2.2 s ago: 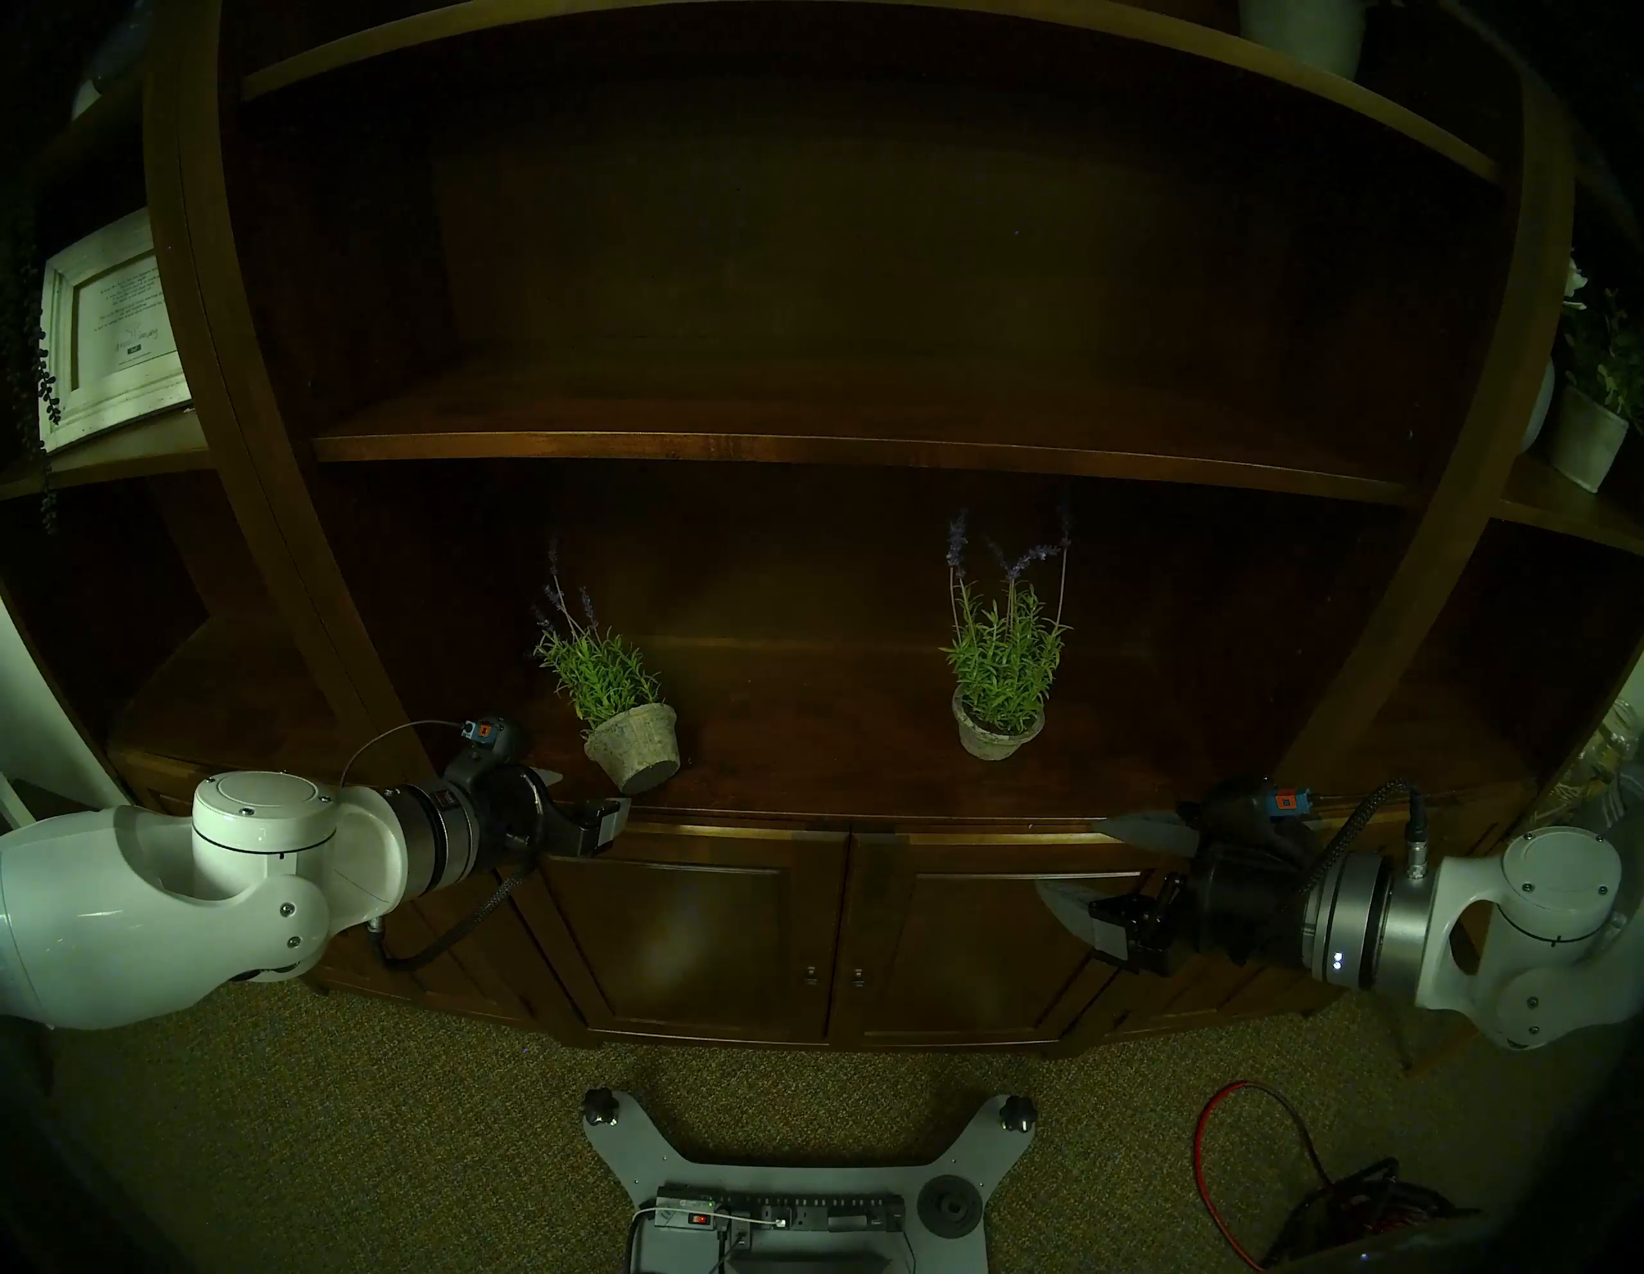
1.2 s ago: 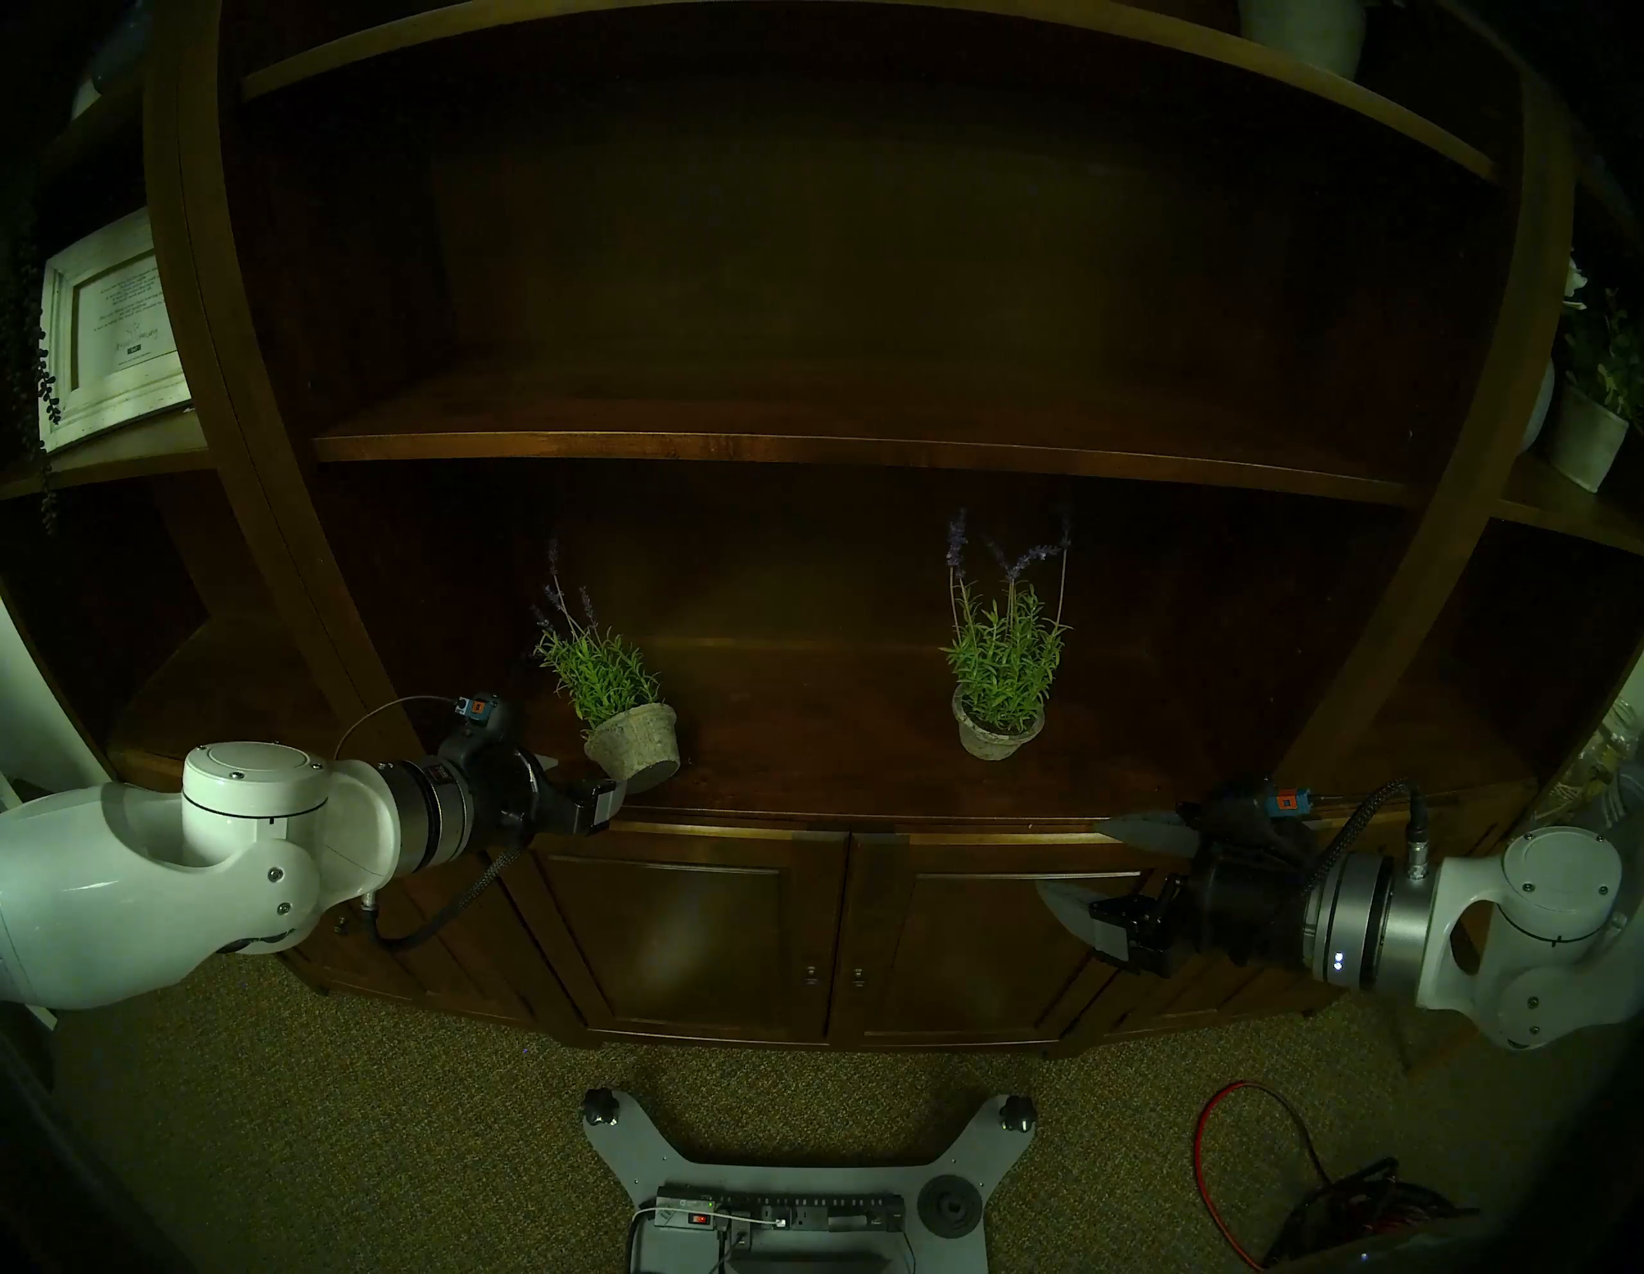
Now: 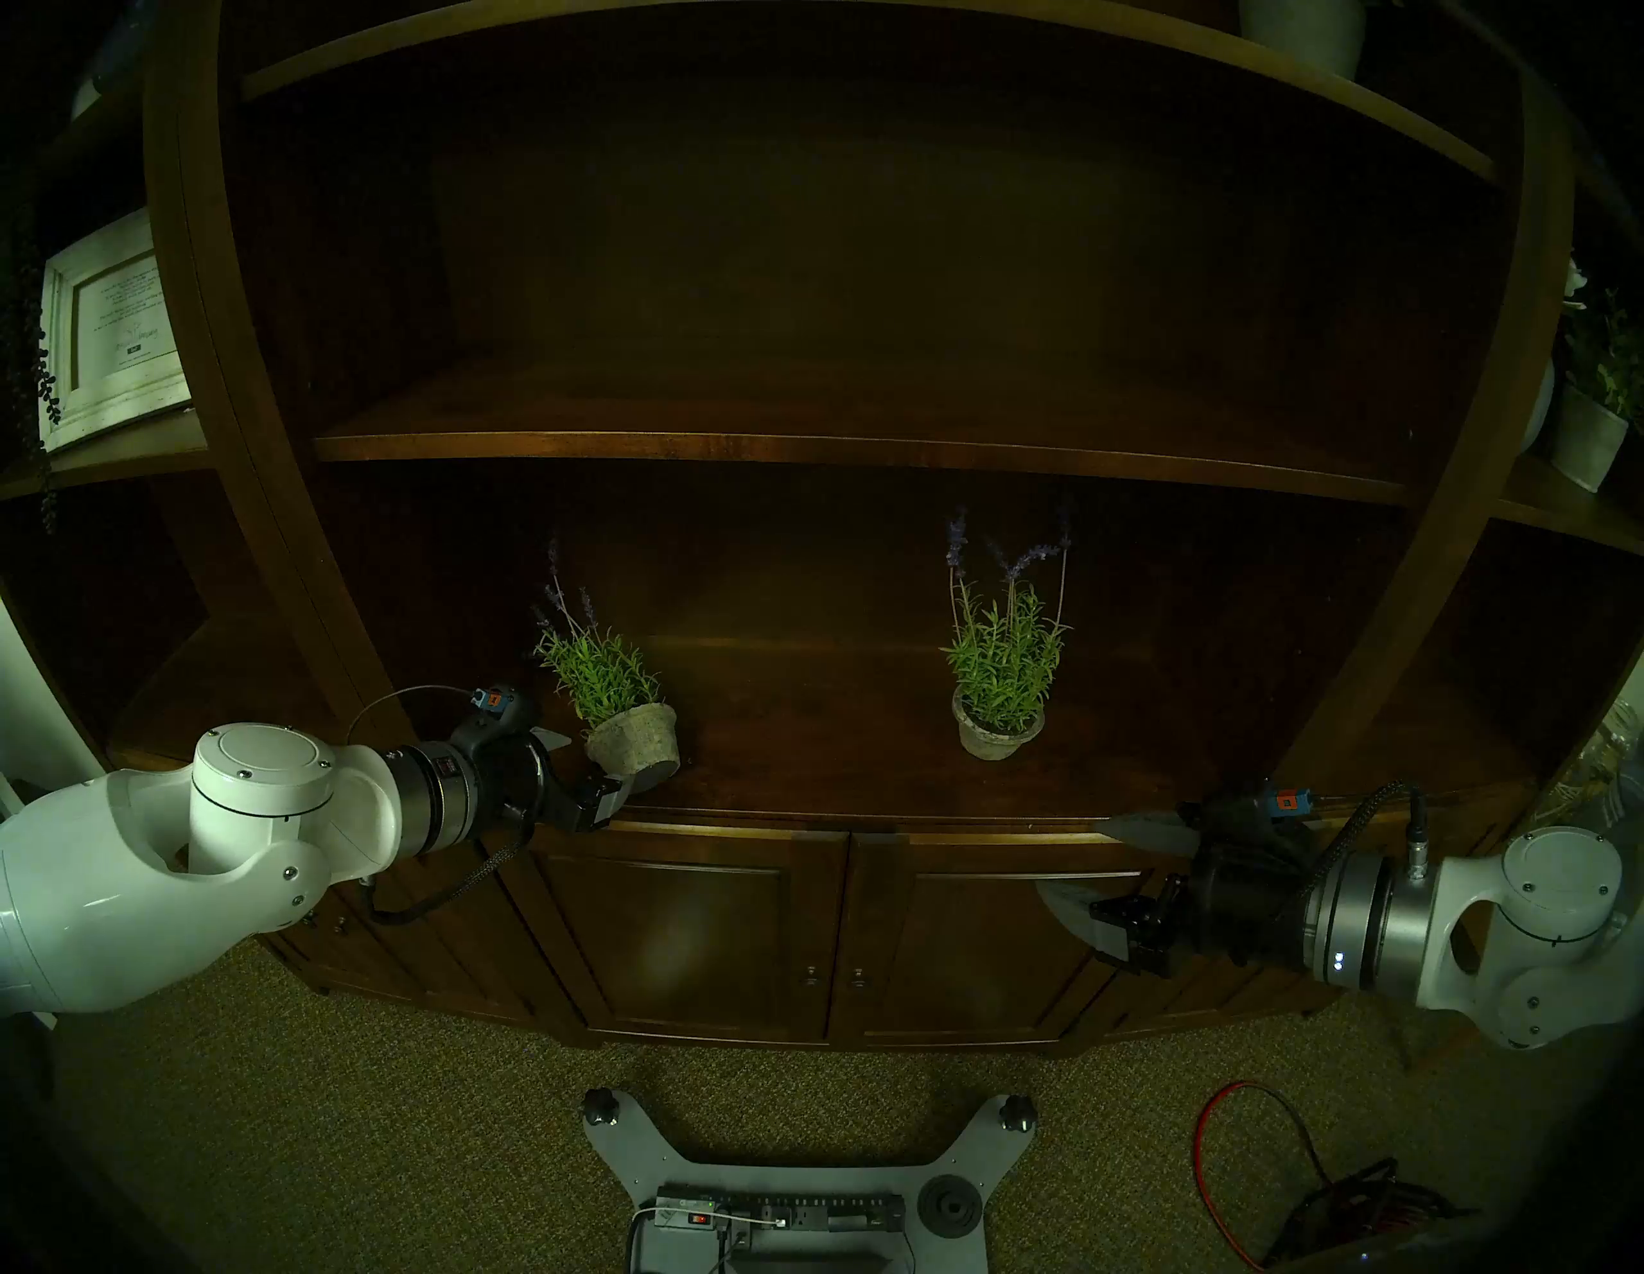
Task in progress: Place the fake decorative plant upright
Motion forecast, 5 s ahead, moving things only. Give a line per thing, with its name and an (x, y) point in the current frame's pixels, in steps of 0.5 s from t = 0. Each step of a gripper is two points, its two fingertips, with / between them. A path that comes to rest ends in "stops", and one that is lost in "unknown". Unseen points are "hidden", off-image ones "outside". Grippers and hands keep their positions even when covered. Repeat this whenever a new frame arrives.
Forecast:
robot's left gripper: (542, 744)/(605, 782) (551, 735)/(614, 772) (564, 727)/(627, 763) (575, 714)/(637, 749) (580, 718)/(641, 752) (584, 723)/(644, 758) stops

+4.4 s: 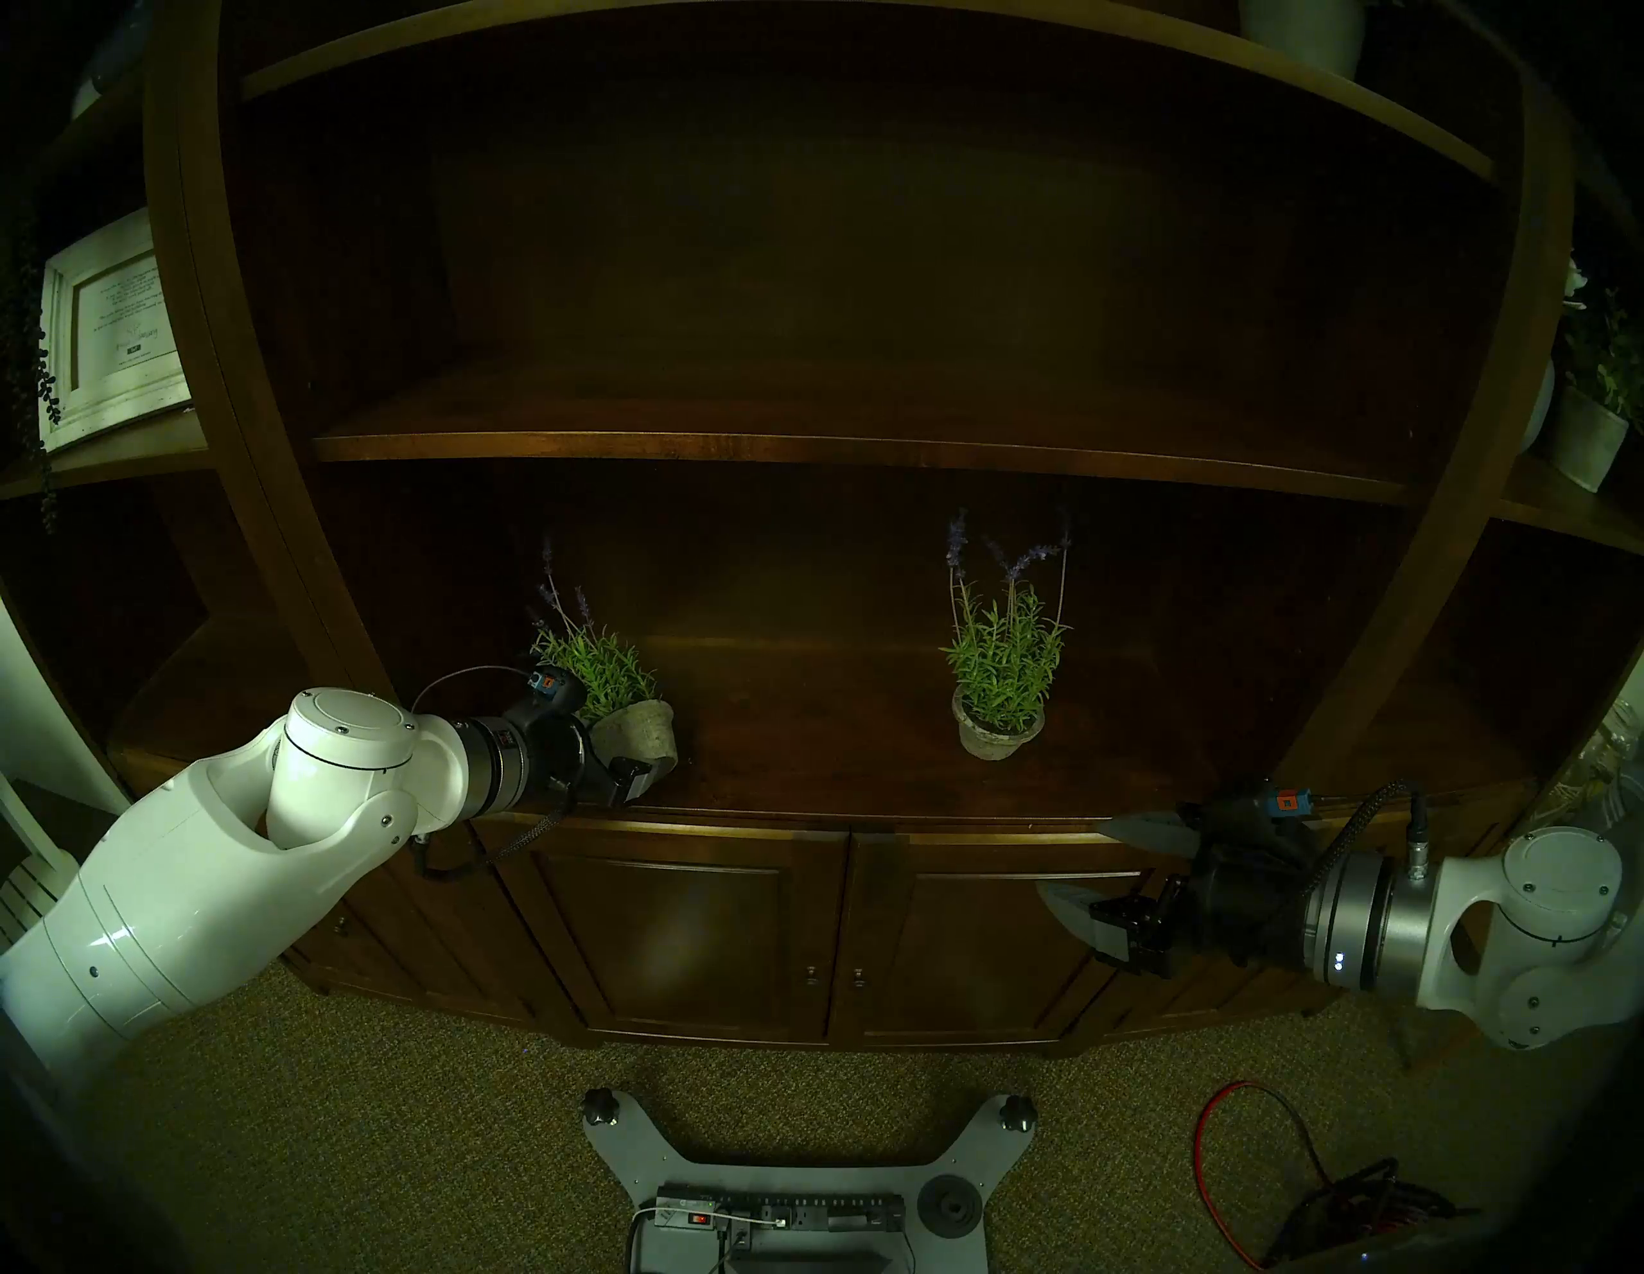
fake lavender plant in grey pot: (611, 694) (611, 694) (601, 694) (600, 693) (596, 687) (597, 679) (607, 670) (619, 670) (621, 670) (630, 675) (651, 686)
robot's left gripper: (575, 725)/(634, 762) (576, 728)/(635, 766) (578, 728)/(635, 766) (584, 731)/(624, 758) (586, 729)/(616, 750) (590, 728)/(618, 753) (606, 729)/(632, 758) (618, 737)/(642, 767) (622, 740)/(648, 775) (623, 743)/(650, 781) (634, 752)/(669, 800)

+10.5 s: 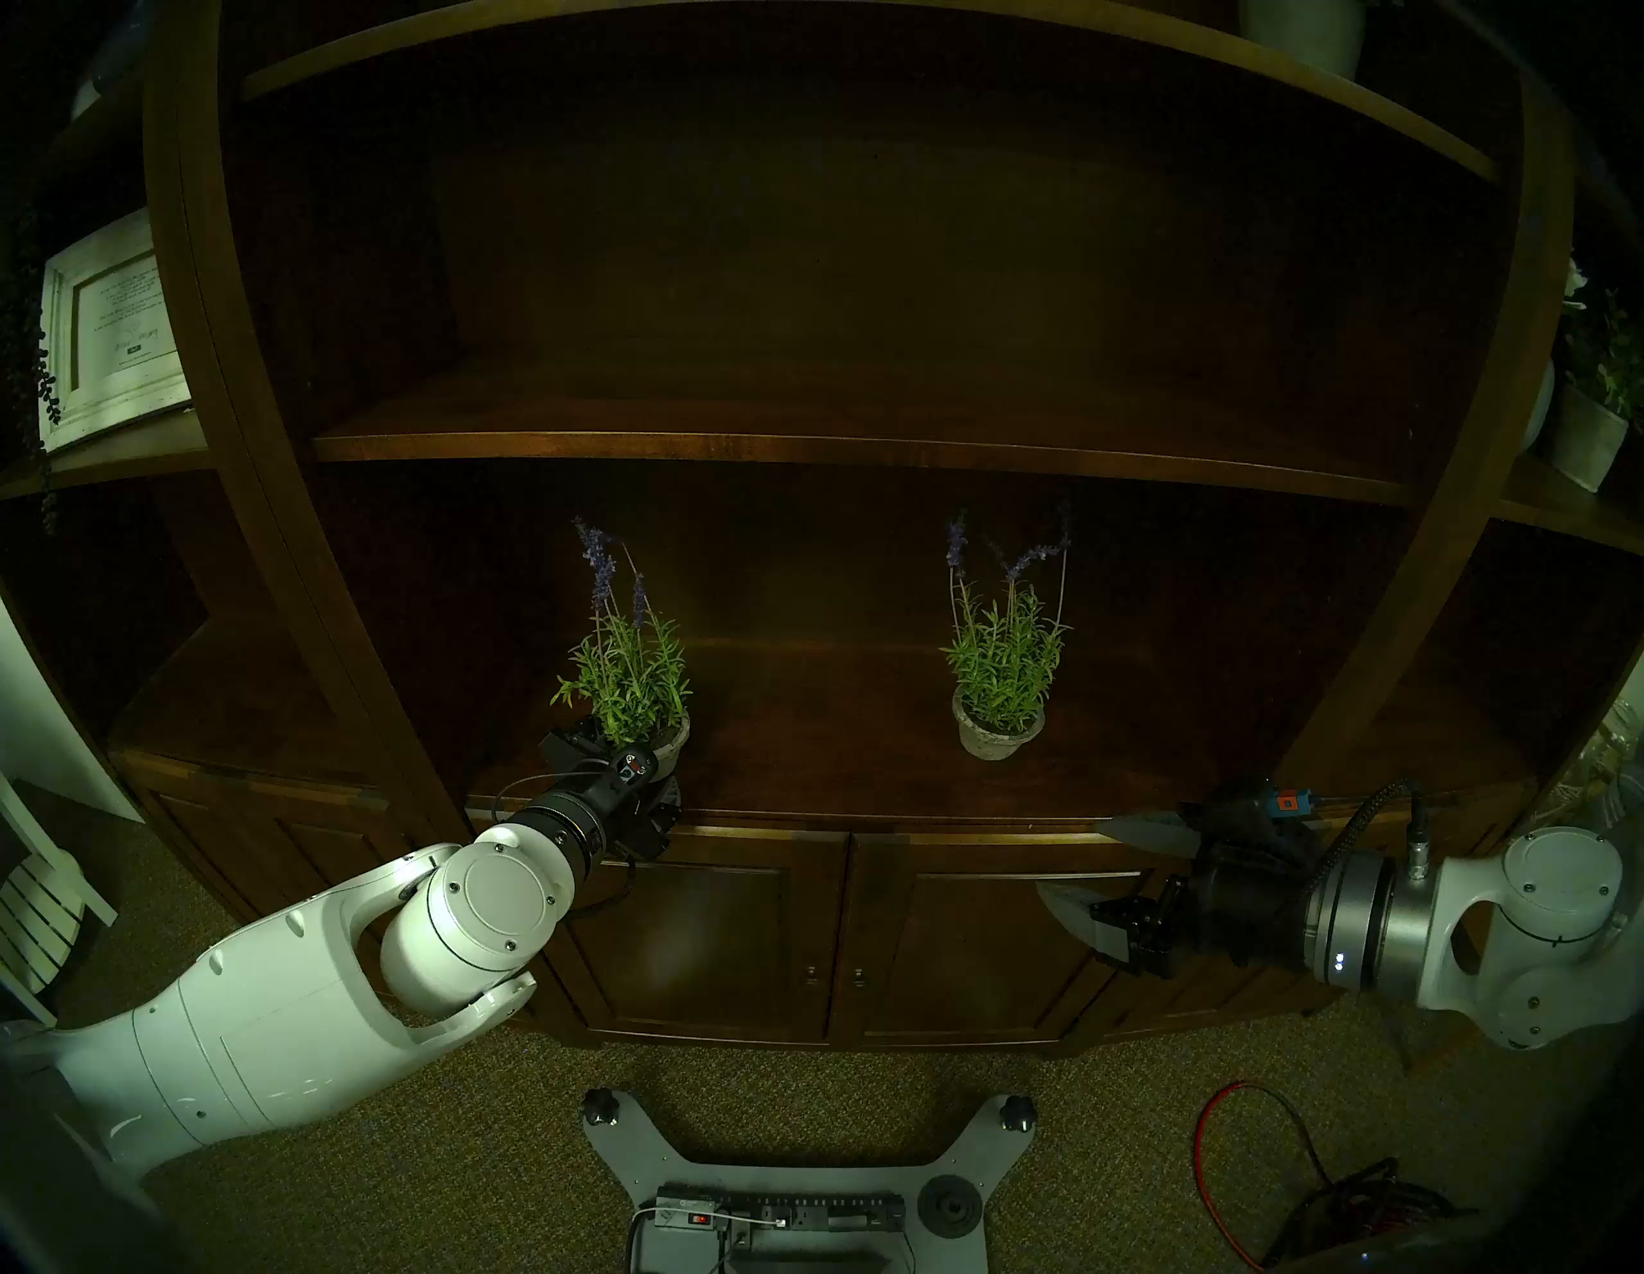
robot's left gripper: (610, 738)/(659, 789) (599, 734)/(653, 790) (592, 732)/(648, 788) (589, 721)/(647, 776) (580, 721)/(640, 777) (575, 732)/(635, 788) (571, 739)/(634, 794) (556, 751)/(625, 804) (526, 767)/(605, 815) (528, 859)/(611, 900) (488, 834)/(574, 860)

